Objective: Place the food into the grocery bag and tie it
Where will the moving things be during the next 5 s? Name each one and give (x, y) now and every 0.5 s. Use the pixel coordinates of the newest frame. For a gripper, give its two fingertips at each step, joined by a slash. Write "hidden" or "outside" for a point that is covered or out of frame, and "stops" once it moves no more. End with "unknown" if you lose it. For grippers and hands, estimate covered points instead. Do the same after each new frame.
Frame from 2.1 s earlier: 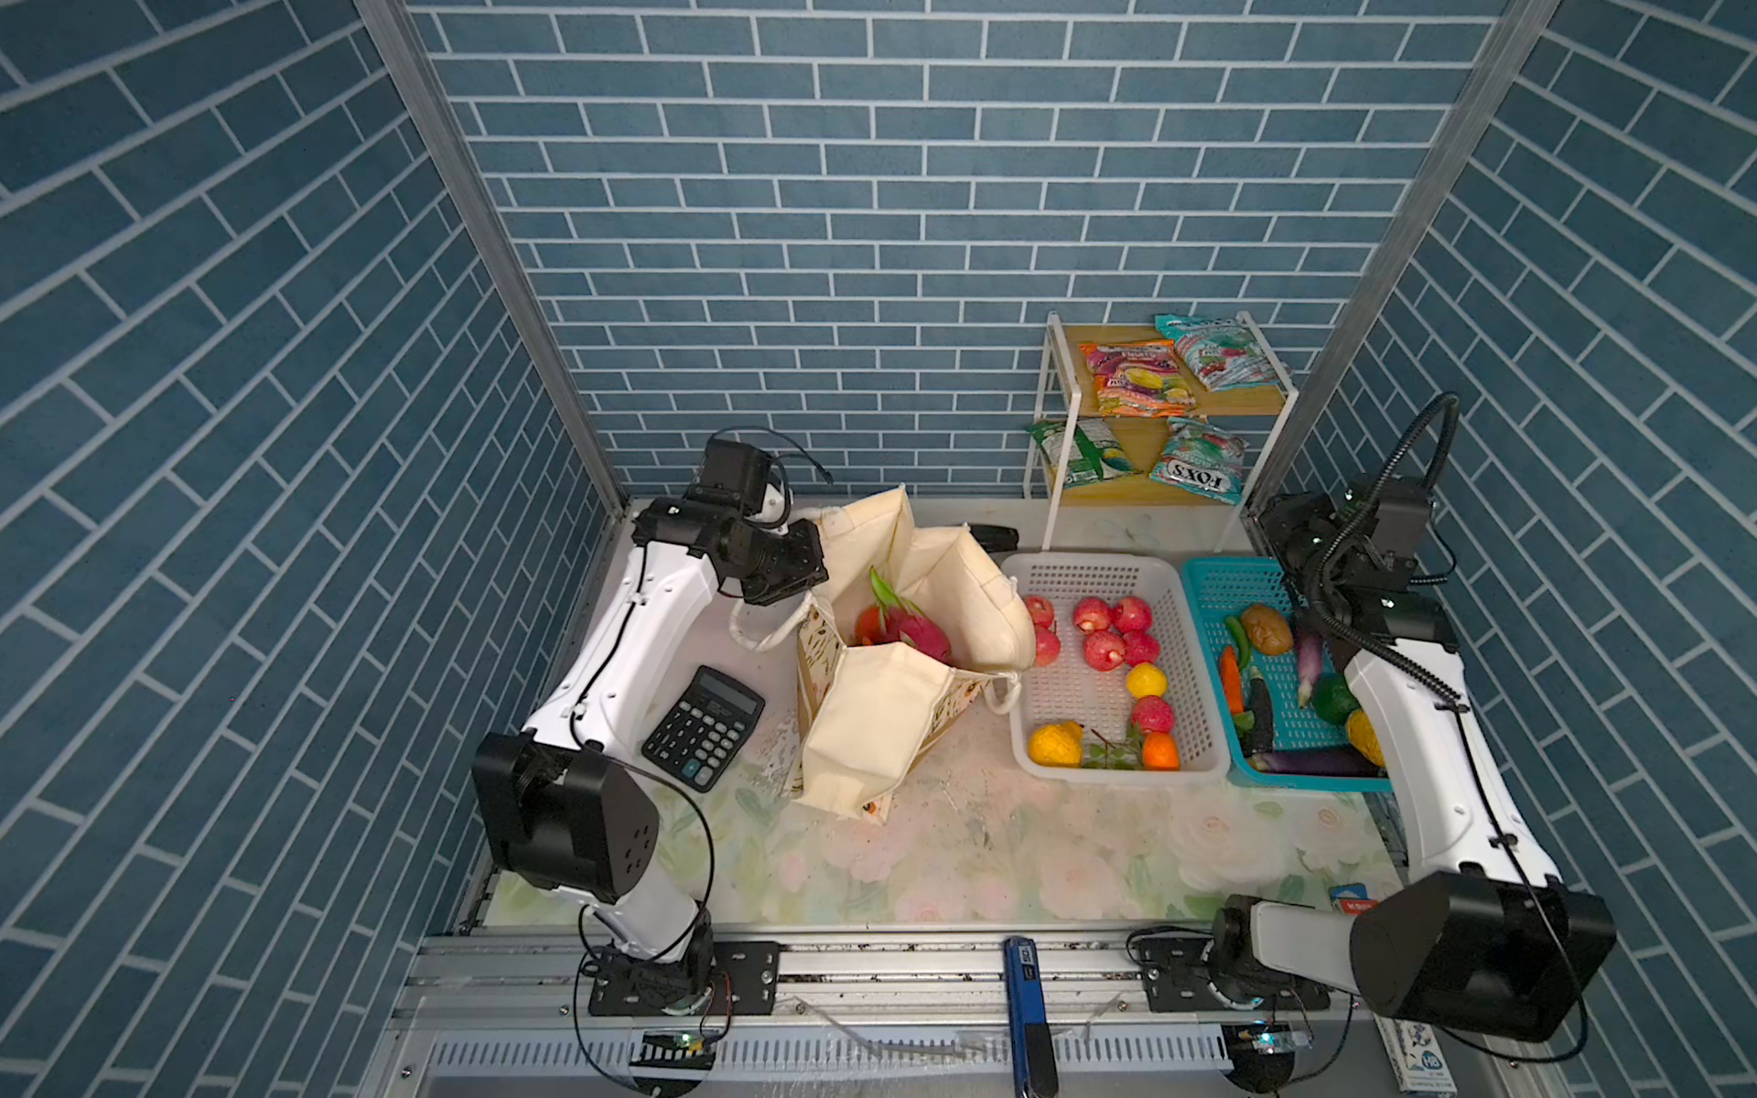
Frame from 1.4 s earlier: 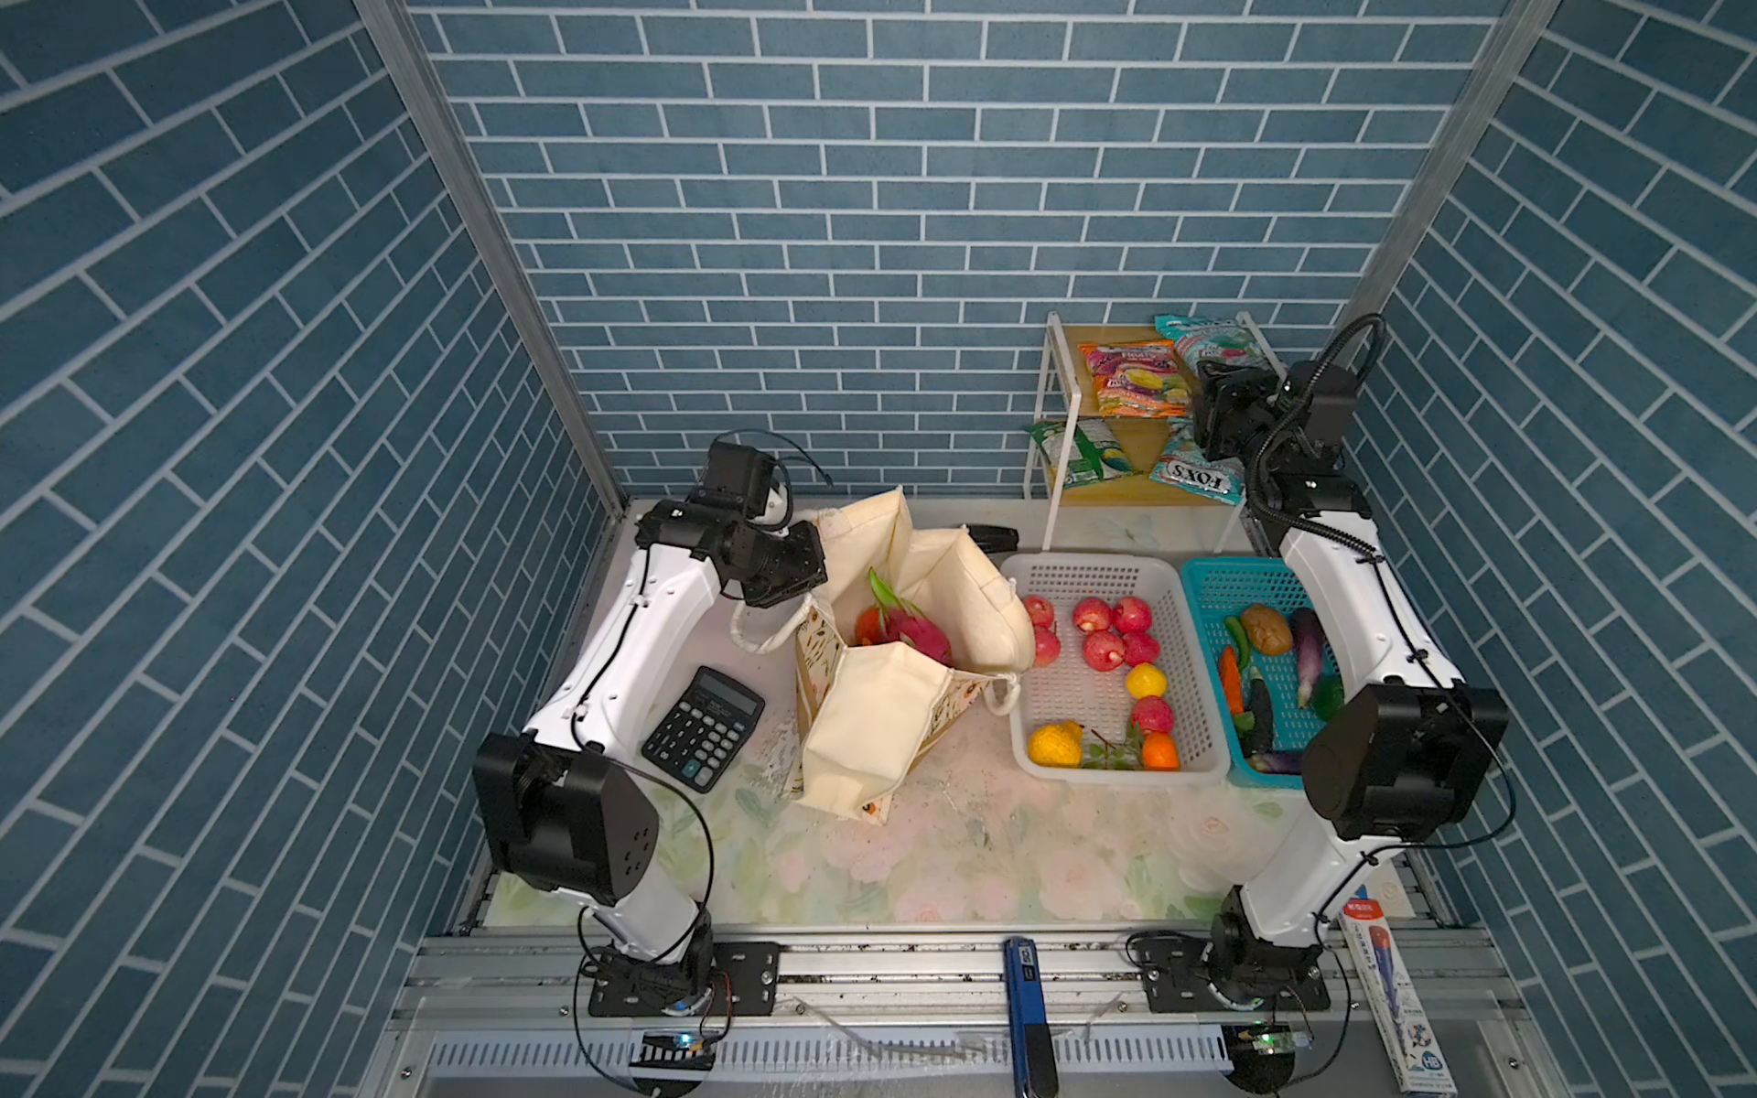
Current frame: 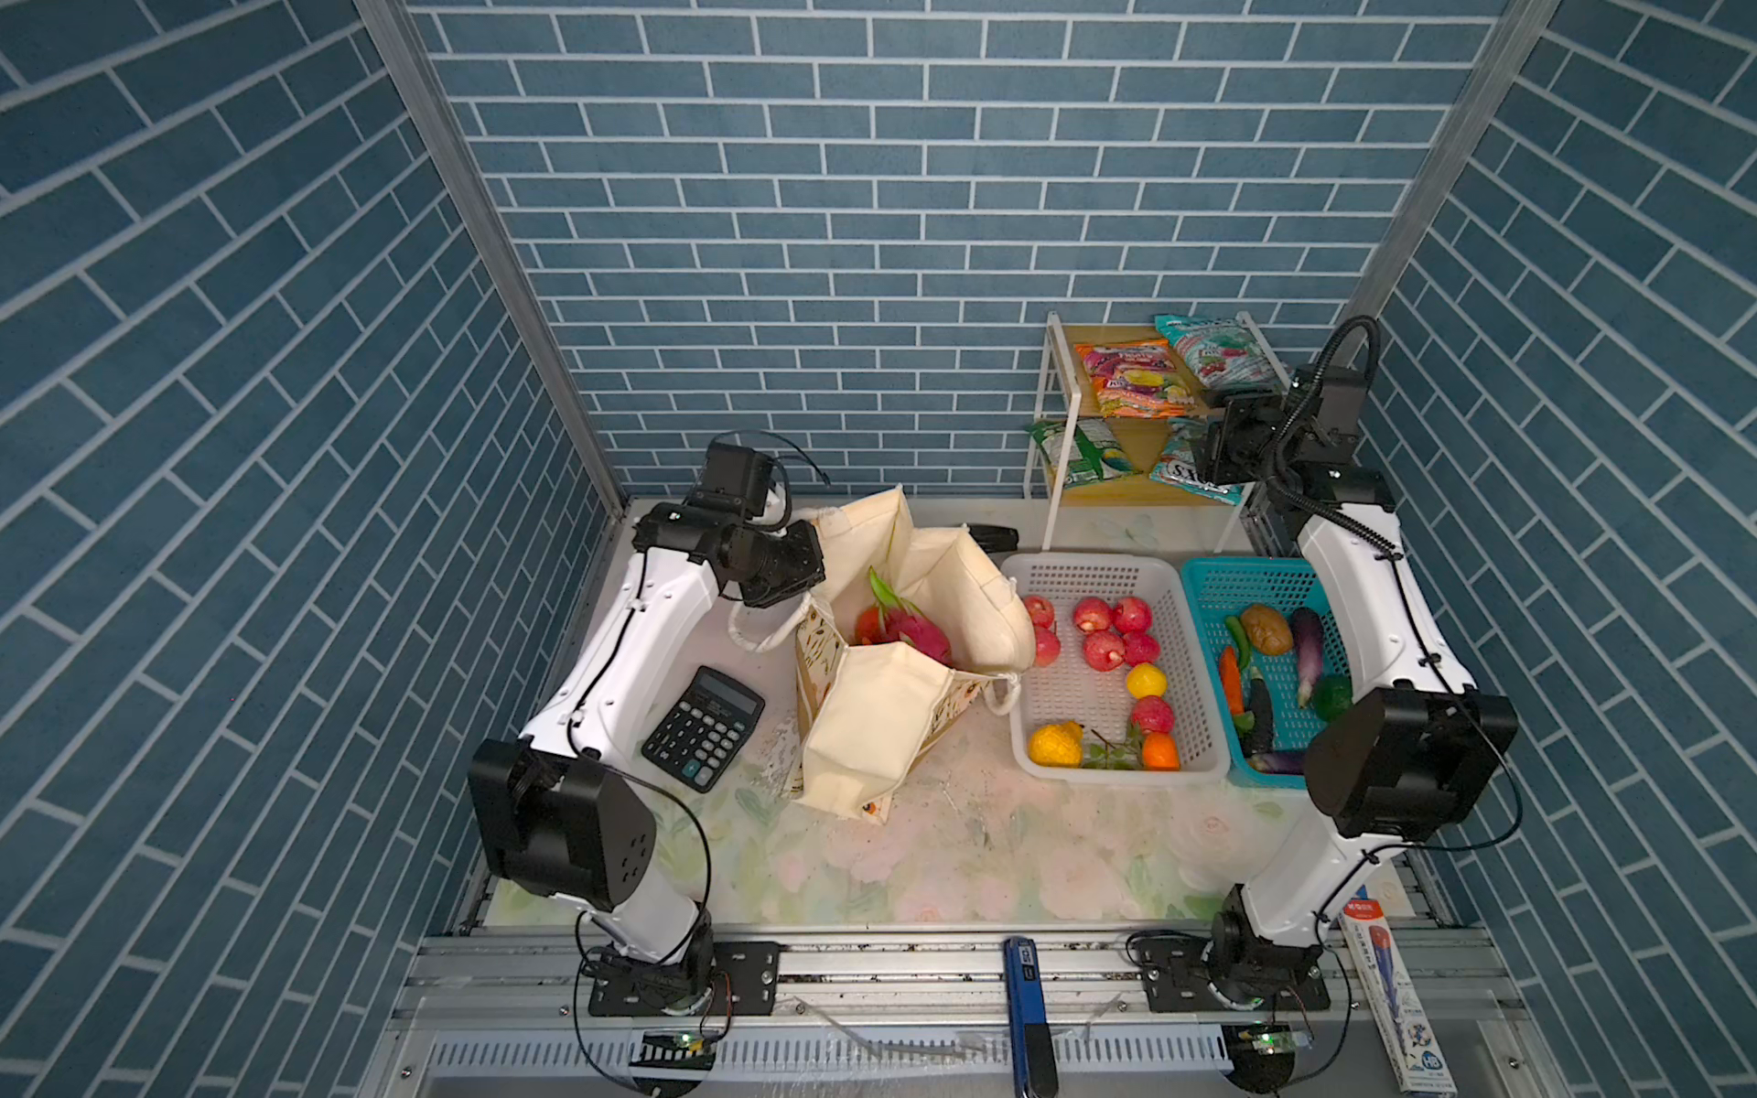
orange and pink snack packet: (1139, 379) (1139, 379) (1139, 379) (1139, 379) (1126, 394) (1007, 454) (916, 530) (909, 579) (898, 610) (889, 630) (890, 632)
robot's right gripper: (1199, 393)/(1190, 438) (1156, 394)/(1152, 426) (1161, 397)/(1160, 405) (1165, 397)/(1164, 400) (1146, 363)/(1147, 365) (1022, 440)/(1023, 440) (935, 519)/(936, 518) (923, 567)/(924, 567) (899, 626)/(900, 625) (896, 641)/(911, 630) (907, 627)/(935, 604)

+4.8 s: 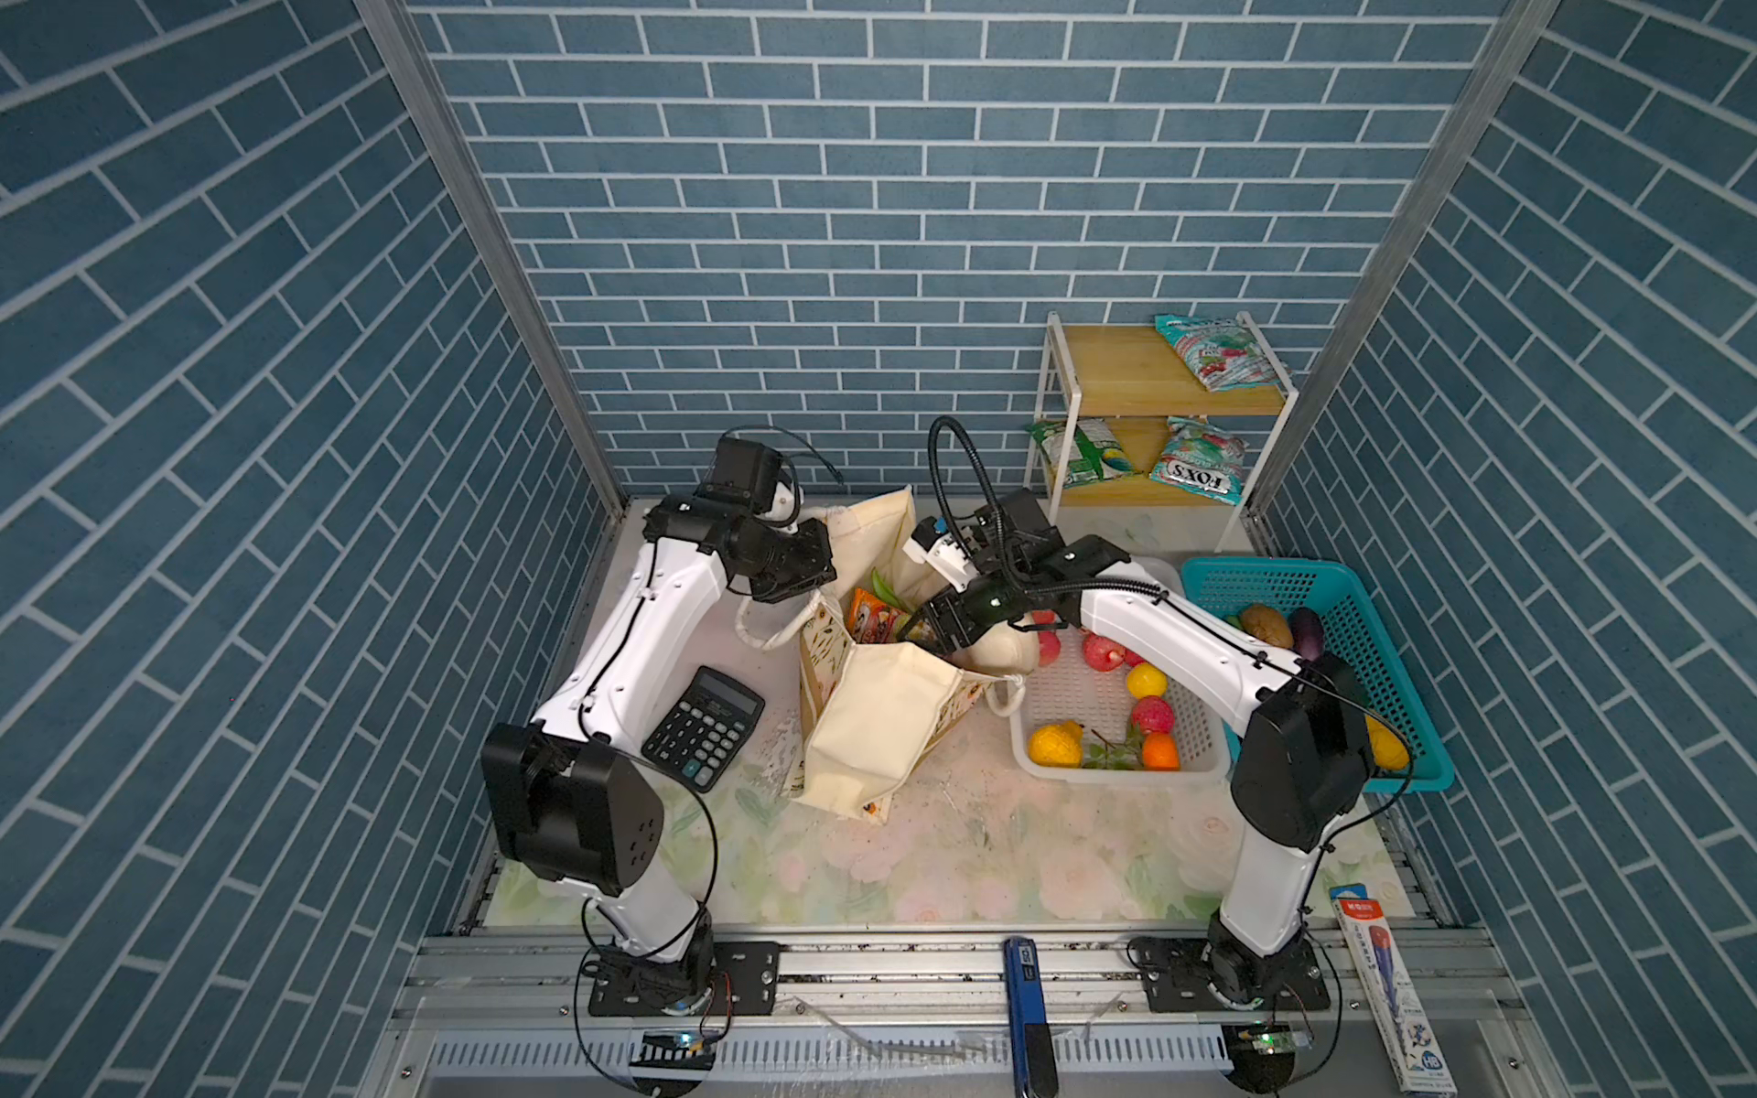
green snack packet: (1082, 450) (1082, 450) (1082, 450) (1082, 450) (1082, 450) (1082, 450) (1082, 450) (1082, 450) (1082, 450) (1107, 460) (1117, 484)
robot's right gripper: (899, 640)/(923, 621) (996, 526)/(1050, 503) (1151, 514)/(1203, 531) (1175, 500)/(1193, 528) (1150, 450)/(1156, 486) (1121, 455)/(1123, 489) (1114, 451)/(1115, 483) (1107, 459)/(1108, 484) (1106, 470)/(1106, 470) (1137, 436)/(1138, 436) (1145, 451)/(1145, 451)

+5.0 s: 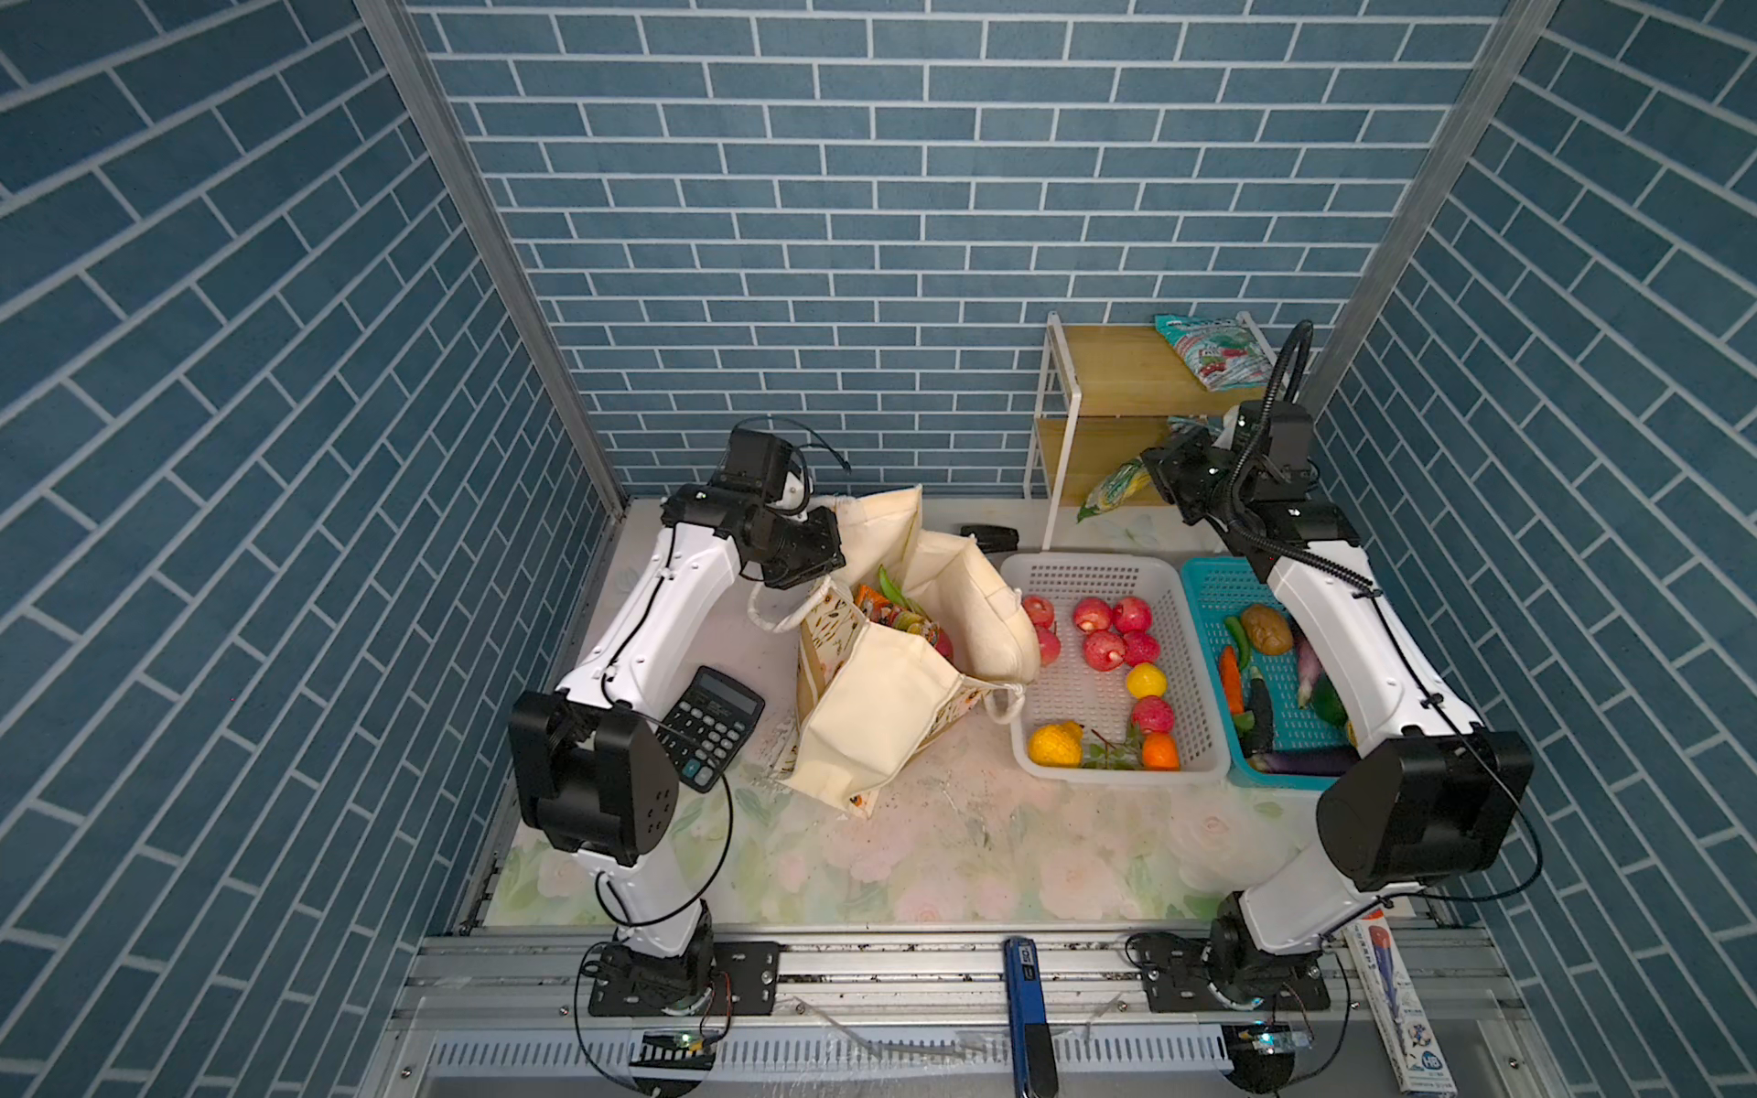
green snack packet: (1117, 486) (1076, 491) (991, 531) (952, 538) (935, 552) (925, 589) (915, 626) (912, 626) (915, 631) (922, 639) hidden
robot's left gripper: (844, 562)/(844, 562) (843, 563)/(844, 563) (842, 563)/(843, 562) (842, 564)/(842, 564) (842, 564)/(842, 564) (842, 563)/(842, 563) (840, 560)/(840, 560) (839, 560)/(839, 560) (839, 561)/(839, 561) (829, 569)/(829, 569) (818, 589)/(818, 589)
robot's right gripper: (1145, 453)/(1145, 453) (1088, 474)/(1089, 474) (994, 521)/(995, 521) (953, 525)/(953, 525) (932, 528)/(932, 528) (908, 585)/(908, 585) (909, 607)/(927, 584) (1023, 545)/(1051, 537) (1025, 649)/(1050, 652) (995, 580)/(996, 580) (985, 555)/(986, 555)

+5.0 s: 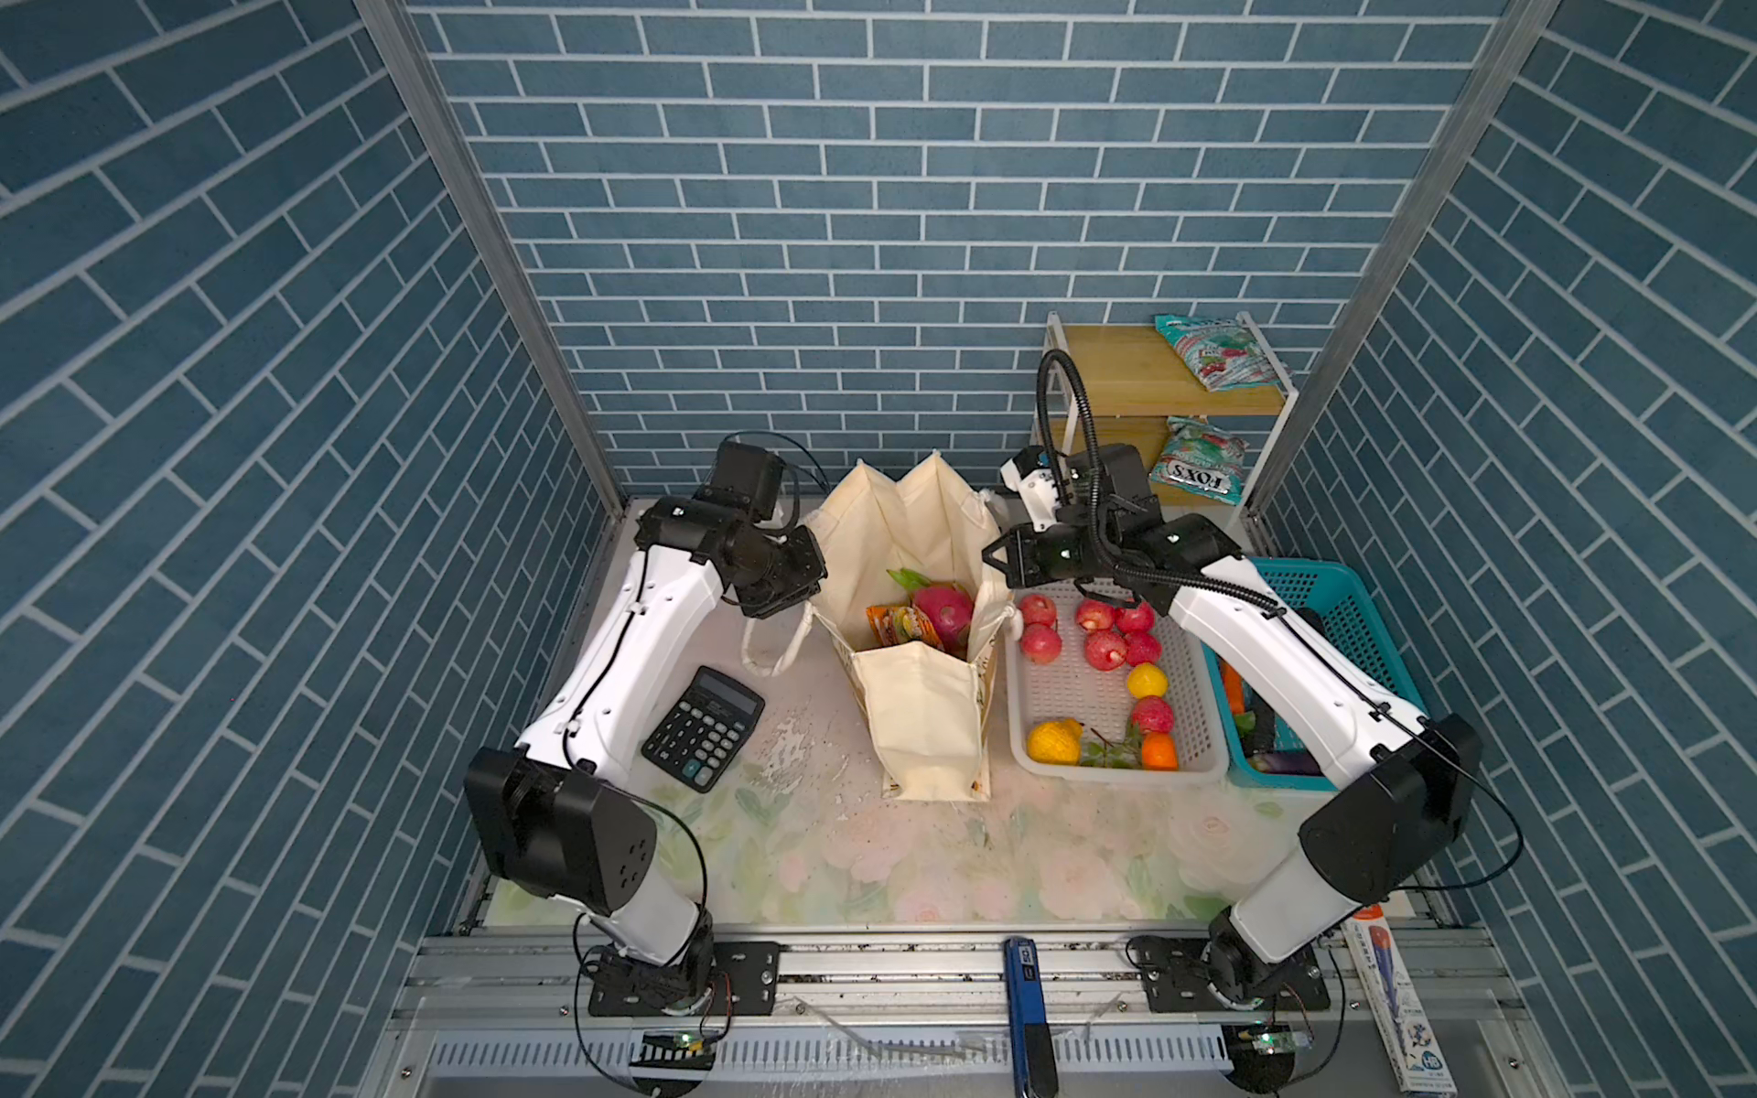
robot's left gripper: (817, 588)/(818, 588) (813, 589)/(825, 583) (800, 578)/(835, 562) (692, 575)/(732, 539) (719, 653)/(744, 612) (749, 640)/(769, 611) (755, 641)/(770, 623) (752, 634)/(754, 631) (735, 623)/(737, 620) (727, 617)/(730, 614) (723, 613)/(726, 610)
robot's right gripper: (984, 555)/(985, 555) (976, 556)/(986, 554) (983, 560)/(992, 557) (989, 560)/(1009, 553) (994, 555)/(1017, 547) (994, 553)/(1019, 546) (996, 552)/(1019, 544) (1012, 528)/(1036, 525) (1099, 565)/(1112, 582) (1054, 579)/(1063, 603) (1030, 578)/(1038, 603)

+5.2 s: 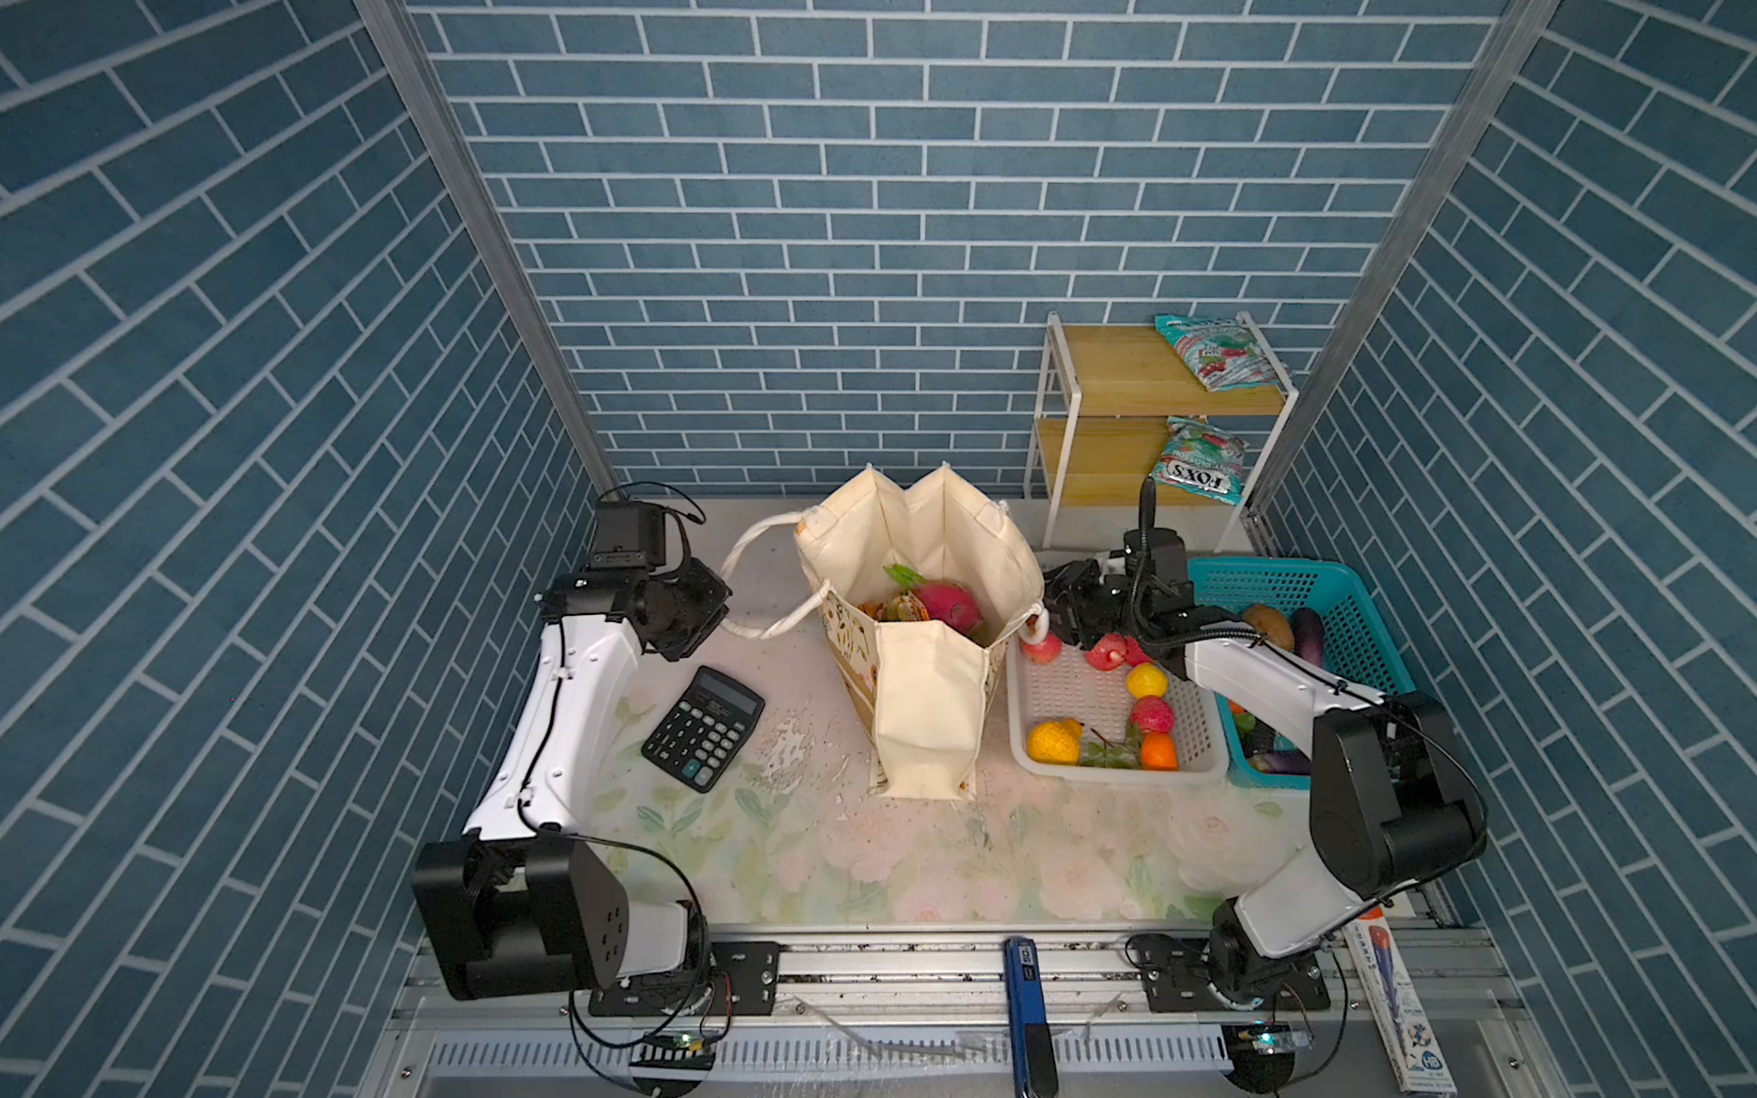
robot's left gripper: (723, 612)/(725, 609) (724, 612)/(727, 609) (724, 614)/(727, 611) (722, 613)/(725, 610) (707, 574)/(710, 570) (711, 503)/(714, 500) (793, 454)/(795, 451) (847, 446)/(850, 444) (881, 452)/(884, 450) (885, 481)/(908, 461) (833, 465)/(854, 436)
robot's right gripper: (1024, 582)/(1031, 608) (1009, 584)/(1016, 612) (1002, 603)/(1008, 623) (1010, 609)/(1012, 614) (1056, 573)/(1057, 577) (1071, 504)/(1073, 507) (981, 473)/(983, 473) (892, 494)/(894, 493) (867, 480)/(869, 479) (860, 451)/(861, 450) (861, 443)/(862, 442)

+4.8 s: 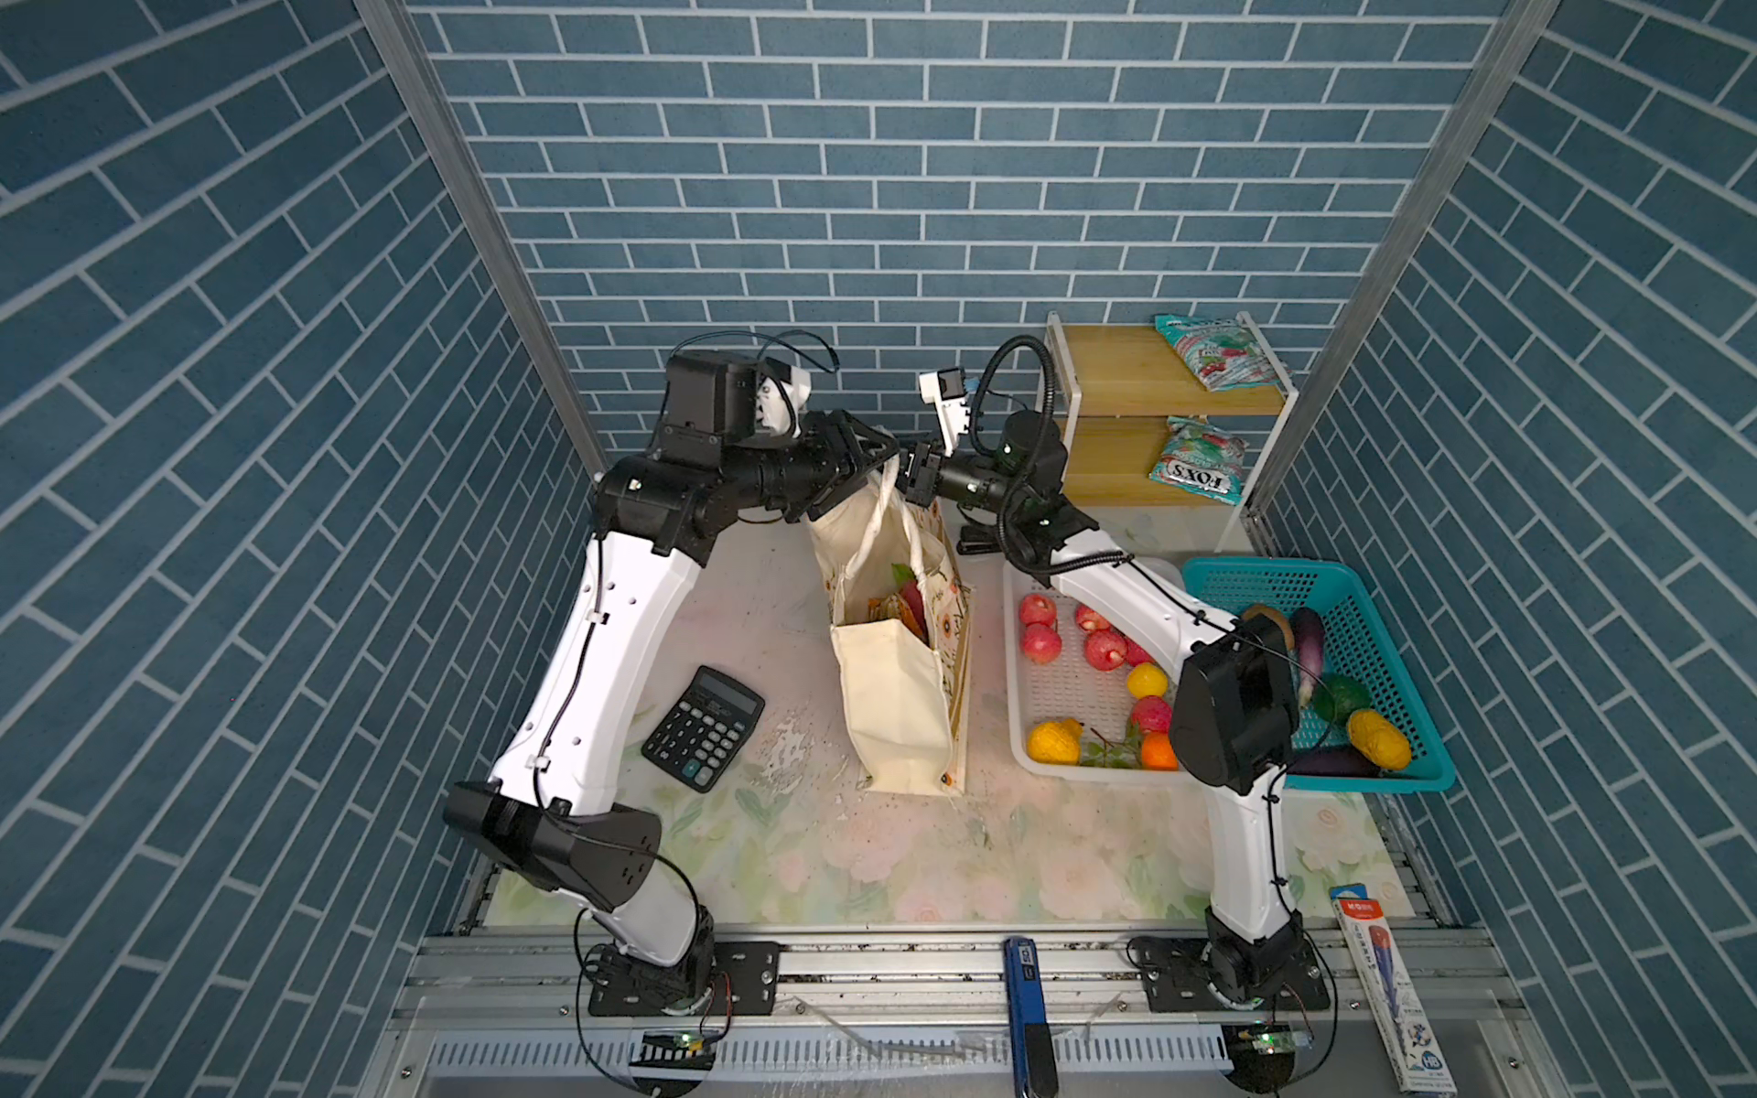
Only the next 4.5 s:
cream canvas tote bag: (895, 626) (892, 615) (899, 620) (906, 628) (910, 631) (913, 629) (908, 619) (898, 601) (897, 585) (892, 585)
robot's left gripper: (867, 475)/(895, 446) (835, 458)/(843, 435) (865, 453)/(871, 432) (869, 490)/(878, 471) (887, 493)/(895, 478) (906, 475)/(908, 473) (905, 459)/(906, 457) (908, 427)/(909, 425) (915, 408)/(915, 405) (914, 408)/(915, 406)
robot's right gripper: (860, 445)/(861, 444) (867, 461)/(868, 461) (872, 480)/(873, 479) (872, 503)/(874, 502) (878, 508)/(879, 506) (886, 511)/(893, 503) (918, 509)/(930, 495) (990, 490)/(990, 490) (951, 514)/(952, 514) (912, 499)/(912, 499)

